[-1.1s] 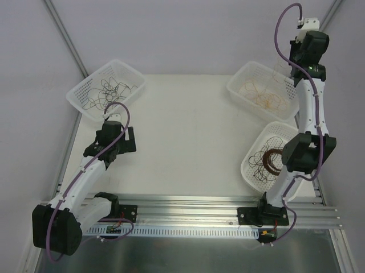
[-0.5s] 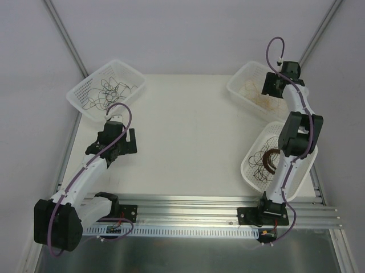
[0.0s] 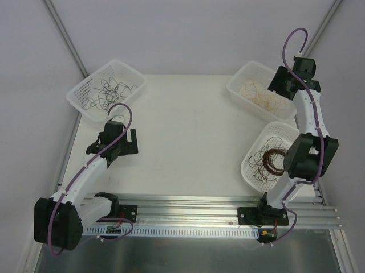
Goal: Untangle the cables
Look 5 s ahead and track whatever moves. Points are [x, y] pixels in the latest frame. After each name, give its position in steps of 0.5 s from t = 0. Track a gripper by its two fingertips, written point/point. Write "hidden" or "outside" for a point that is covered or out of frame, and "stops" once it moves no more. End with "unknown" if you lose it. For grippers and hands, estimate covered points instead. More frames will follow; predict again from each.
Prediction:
robot's left gripper: [114, 149]/[135, 148] [114, 148]/[135, 147] [114, 148]/[134, 147] [114, 148]/[134, 147] [114, 148]/[134, 146] [112, 145]/[133, 143] [95, 132]/[119, 128] [79, 146]/[104, 141] [77, 163]/[102, 160] [77, 171]/[103, 170] [80, 172]/[105, 170]
robot's right gripper: [270, 89]/[281, 94] [268, 106]/[276, 111] [268, 109]/[271, 112] [271, 96]/[271, 96] [273, 96]/[282, 101] [287, 84]/[307, 93] [308, 81]/[335, 93] [313, 123]/[344, 135] [305, 173]/[337, 185] [300, 196]/[331, 209] [298, 198]/[329, 210]

